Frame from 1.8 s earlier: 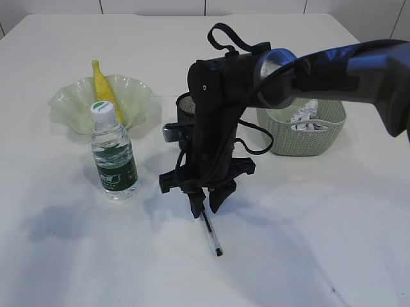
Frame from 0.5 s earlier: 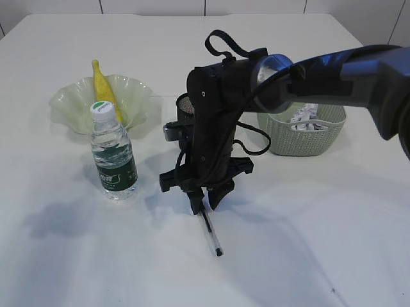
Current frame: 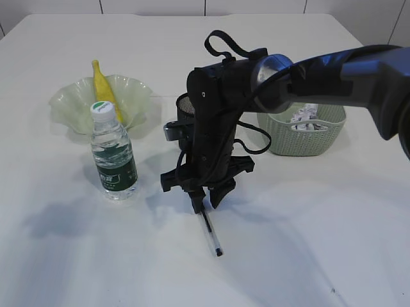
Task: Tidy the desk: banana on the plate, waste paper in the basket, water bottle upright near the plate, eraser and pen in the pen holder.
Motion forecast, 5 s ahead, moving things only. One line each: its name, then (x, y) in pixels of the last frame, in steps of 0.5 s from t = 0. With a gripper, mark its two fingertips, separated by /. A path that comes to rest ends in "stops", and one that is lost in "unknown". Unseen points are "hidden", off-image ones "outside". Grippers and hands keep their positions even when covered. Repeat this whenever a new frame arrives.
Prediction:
clear pen with black cap: (205, 216) (205, 216) (205, 216) (205, 216) (206, 216) (211, 214) (230, 213) (230, 192) (199, 132) (210, 70) (194, 61)
robot's right gripper: (198, 207)/(213, 203) (199, 207)/(213, 203) (198, 209)/(213, 204) (197, 210)/(212, 205) (199, 213)/(211, 210) (206, 214)/(209, 213) (223, 206)/(226, 205) (232, 193)/(234, 191) (197, 133)/(200, 132) (209, 71)/(211, 71) (193, 60)/(196, 59)

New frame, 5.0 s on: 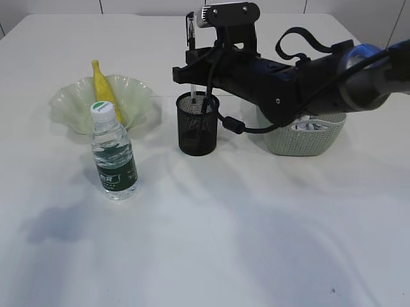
clear pen with black cap: (192, 61) (192, 75) (195, 86) (194, 92) (192, 106) (192, 111) stops
robot's right gripper: (192, 60)/(195, 59) (191, 71)/(193, 71) (195, 82)/(197, 82) (194, 90)/(199, 89) (191, 91)/(202, 89) (194, 81)/(206, 79) (224, 107)/(236, 103) (337, 85)/(352, 85) outside outside outside

